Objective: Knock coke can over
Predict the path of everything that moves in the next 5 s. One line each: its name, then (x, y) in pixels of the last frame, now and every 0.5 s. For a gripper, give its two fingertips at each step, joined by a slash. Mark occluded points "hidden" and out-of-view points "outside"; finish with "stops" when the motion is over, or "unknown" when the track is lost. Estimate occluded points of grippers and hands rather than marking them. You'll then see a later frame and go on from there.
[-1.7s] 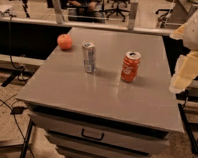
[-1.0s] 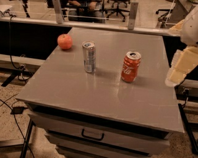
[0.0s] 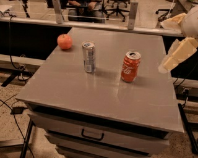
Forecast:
gripper: (161, 71)/(161, 24) (158, 71)/(160, 25) (151, 72)/(154, 28) (144, 73)/(148, 32) (139, 75)/(146, 37) (134, 76)/(143, 42) (130, 79)/(140, 45) (128, 81)/(138, 47) (127, 82)/(137, 50) (126, 84)/(137, 52) (126, 85)/(136, 53)

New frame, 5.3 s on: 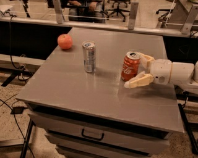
red Coca-Cola can: (131, 67) (131, 67) (131, 67) (132, 66) (134, 63) (136, 60) (136, 58) (134, 61) (131, 65) (128, 69) (126, 72)
gripper: (126, 85)/(136, 54) (124, 81)/(134, 58) (124, 75)/(131, 63) (124, 75)/(132, 62) (127, 73)/(134, 59) (131, 70)/(136, 56) (134, 69)/(138, 55) (133, 71)/(136, 57) (132, 75)/(134, 61) (131, 80)/(132, 65) (129, 82)/(130, 68)

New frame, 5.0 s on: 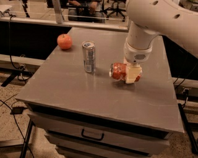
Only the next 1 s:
red Coca-Cola can: (126, 72) (124, 73) (122, 73)
gripper: (129, 82)/(130, 68) (133, 86)/(128, 62) (136, 90)/(127, 56)

